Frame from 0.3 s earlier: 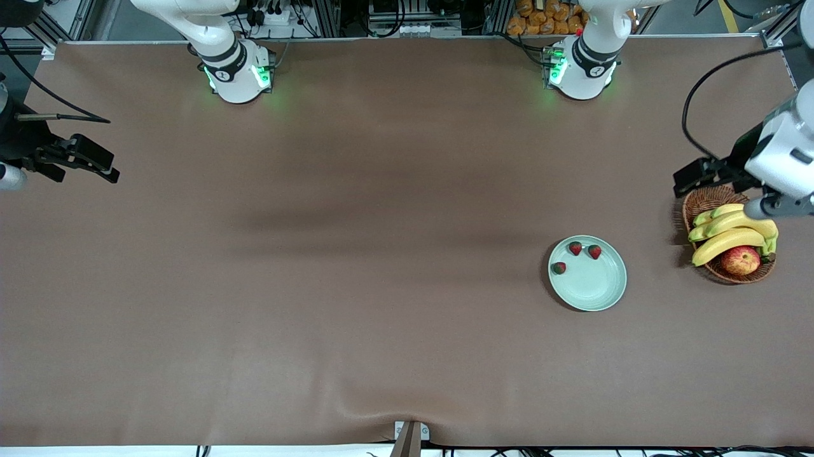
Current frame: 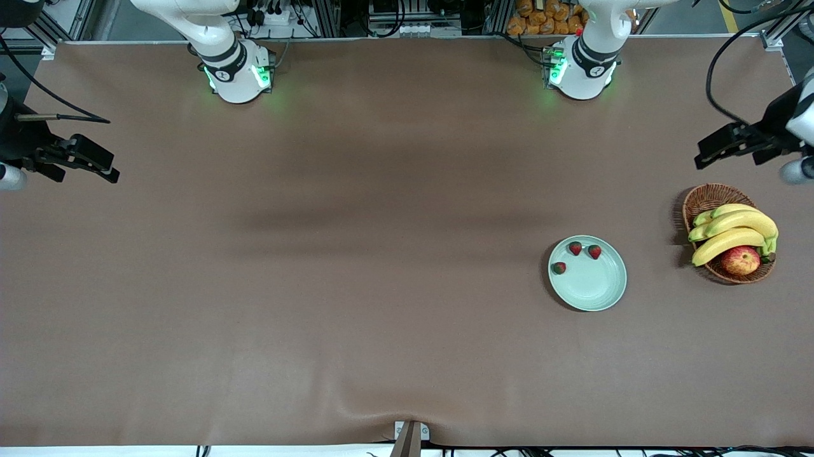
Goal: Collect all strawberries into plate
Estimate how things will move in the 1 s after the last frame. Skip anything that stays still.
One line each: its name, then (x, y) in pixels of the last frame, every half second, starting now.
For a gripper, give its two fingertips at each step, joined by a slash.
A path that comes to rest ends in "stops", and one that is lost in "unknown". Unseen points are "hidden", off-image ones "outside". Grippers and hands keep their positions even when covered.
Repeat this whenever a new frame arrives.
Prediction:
robot's left gripper: (698, 166)/(752, 161) (673, 140)/(724, 137) (686, 123)/(740, 117)

